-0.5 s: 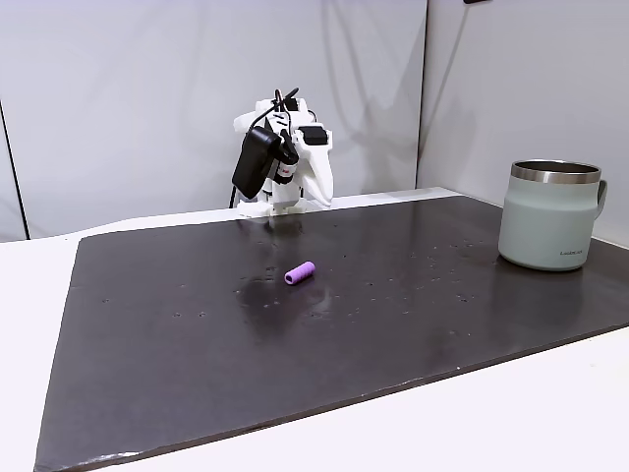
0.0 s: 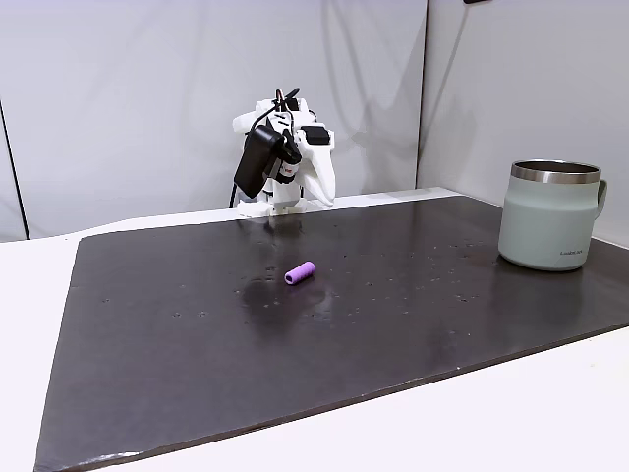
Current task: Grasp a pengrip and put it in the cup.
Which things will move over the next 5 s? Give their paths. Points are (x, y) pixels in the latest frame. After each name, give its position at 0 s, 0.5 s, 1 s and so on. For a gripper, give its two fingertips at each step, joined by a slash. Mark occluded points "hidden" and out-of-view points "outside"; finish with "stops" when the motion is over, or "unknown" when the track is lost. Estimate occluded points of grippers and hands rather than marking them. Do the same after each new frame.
purple pen grip: (300, 273) (300, 273) (300, 273) (300, 273) (300, 273) (300, 273) (300, 273) (300, 273) (299, 273) (298, 273) (325, 245)
white robot gripper: (328, 205)/(332, 205) (326, 210)/(330, 211) (324, 216)/(328, 217) (337, 229)/(340, 229) (330, 235)/(333, 236) (324, 241)/(327, 242) (309, 234)/(312, 235) (287, 249)/(291, 250) (277, 258)/(293, 262) (278, 269)/(301, 279) (311, 244)/(330, 253)

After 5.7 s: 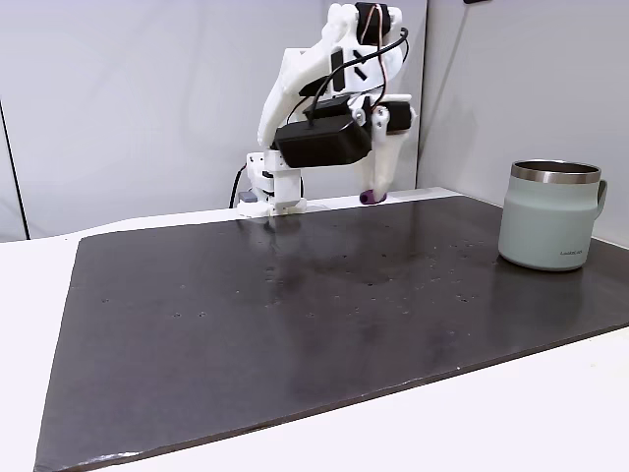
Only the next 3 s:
purple pen grip: (372, 197) (478, 157) (522, 129) (546, 131) (563, 134) (566, 137) hidden
white robot gripper: (369, 195)/(378, 201) (473, 157)/(485, 153) (515, 134)/(528, 128) (541, 137)/(552, 128) (558, 142)/(568, 130) (562, 147)/(579, 128) (563, 149)/(604, 107)

